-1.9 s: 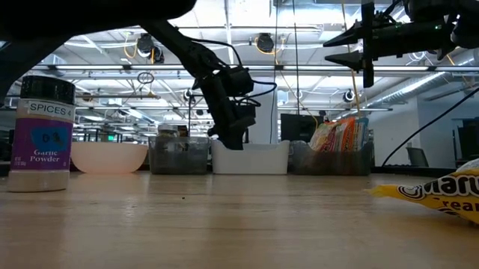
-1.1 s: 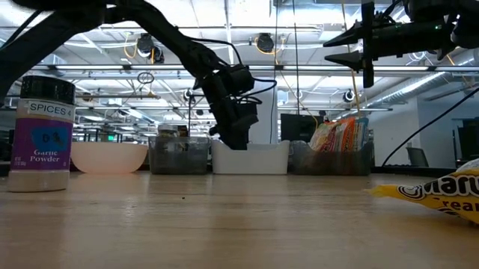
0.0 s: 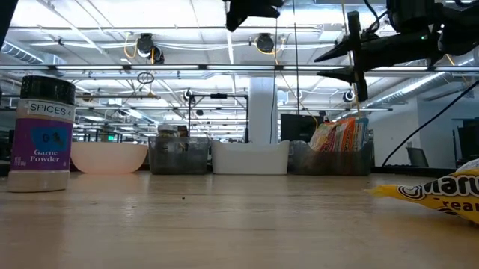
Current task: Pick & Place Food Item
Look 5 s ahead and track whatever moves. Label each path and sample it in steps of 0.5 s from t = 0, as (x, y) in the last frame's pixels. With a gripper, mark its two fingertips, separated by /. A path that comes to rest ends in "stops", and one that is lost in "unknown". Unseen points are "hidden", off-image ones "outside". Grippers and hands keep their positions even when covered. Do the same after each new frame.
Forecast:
robot's left gripper: (277, 16)/(280, 6) (256, 17)/(255, 6) outside outside (29, 34)/(31, 14) (14, 83)/(8, 71) (2, 63)/outside (51, 71)/(40, 32) (62, 78)/(52, 46) (44, 99)/(26, 66) (61, 94)/(48, 62)
robot's right gripper: (314, 62)/(316, 73) (295, 48)/(296, 62) (294, 38)/(294, 55) (303, 23)/(300, 42) (297, 41)/(297, 57) (295, 42)/(295, 57) (295, 49)/(296, 63) (294, 55)/(295, 69) (294, 57)/(295, 71) (294, 59)/(296, 72) (294, 62)/(297, 75)

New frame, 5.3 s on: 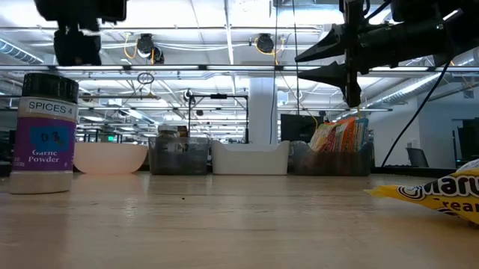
robot's left gripper: (96, 66)/(93, 33) outside outside outside outside outside outside outside outside (42, 41)/(13, 3) (33, 90)/(13, 63)
robot's right gripper: (294, 62)/(297, 76) (294, 63)/(297, 77) (294, 67)/(298, 81) (295, 76)/(299, 89) (296, 79)/(300, 92) (298, 88)/(303, 101) (305, 66)/(307, 83) (314, 53)/(316, 71) (304, 85)/(309, 101) (292, 91)/(296, 107) (289, 88)/(293, 104)

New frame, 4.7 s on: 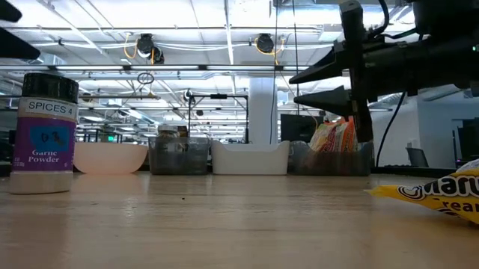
garlic powder bottle: (46, 134) (48, 134) (50, 131) (54, 117) (58, 104) (68, 76) (97, 7) hidden hidden hidden hidden
robot's left gripper: (39, 58)/(16, 22) (39, 108)/(26, 87) (59, 144)/(64, 134) (68, 151)/(81, 142) (71, 149)/(78, 144) (84, 93)/(87, 82) (122, 7)/outside outside outside outside outside
robot's right gripper: (289, 87)/(293, 103) (289, 88)/(293, 103) (289, 89)/(294, 105) (290, 93)/(294, 108) (290, 93)/(294, 108) (276, 50)/(278, 68) outside outside outside outside outside

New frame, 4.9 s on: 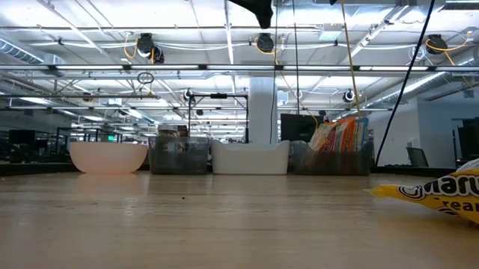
garlic powder bottle: hidden hidden hidden hidden hidden hidden hidden hidden (239, 0) (233, 1) (208, 21)
robot's left gripper: outside outside outside outside outside outside outside outside outside outside (199, 24)/(199, 9)
robot's right gripper: outside outside outside outside outside outside outside outside outside outside/(228, 4) outside/(244, 22)

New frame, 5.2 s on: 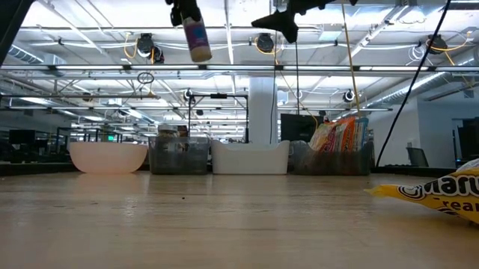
garlic powder bottle: (195, 34) (191, 81) (195, 106) (197, 129) (192, 142) (192, 146) stops
robot's left gripper: (196, 32)/(197, 19) (194, 79)/(197, 74) (193, 107)/(197, 103) (199, 123)/(203, 120) (196, 136)/(201, 133) (196, 138)/(201, 136) (197, 146)/(203, 142) (199, 138)/(207, 135) (216, 71)/(224, 60) outside outside
robot's right gripper: outside/(251, 23) (270, 17)/(273, 41) (297, 38)/(298, 64) (297, 37)/(298, 61) (297, 37)/(298, 61) (297, 37)/(298, 60) (297, 38)/(298, 60) (297, 38)/(298, 61) (297, 38)/(298, 60) (302, 31)/(301, 56) outside/(347, 39)

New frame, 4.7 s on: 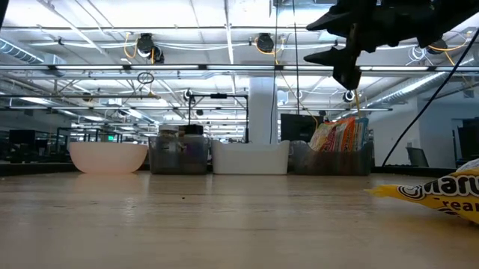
yellow ramen packet: (458, 194) (458, 194) (458, 194) (459, 193) (464, 191) (455, 182) (380, 136) (344, 108) (345, 90) (329, 78) (315, 55)
robot's left gripper: outside outside outside outside outside outside (251, 4)/outside (262, 50)/(277, 2) (258, 65)/(267, 34) (266, 30)/(269, 0) (252, 46)/(253, 15)
robot's right gripper: (306, 29)/(304, 58) (425, 7)/(409, 60) outside outside outside (452, 177)/(452, 177) (362, 79)/(362, 79) (343, 43)/(343, 43) (341, 29)/(341, 29) (329, 16)/(329, 16) outside

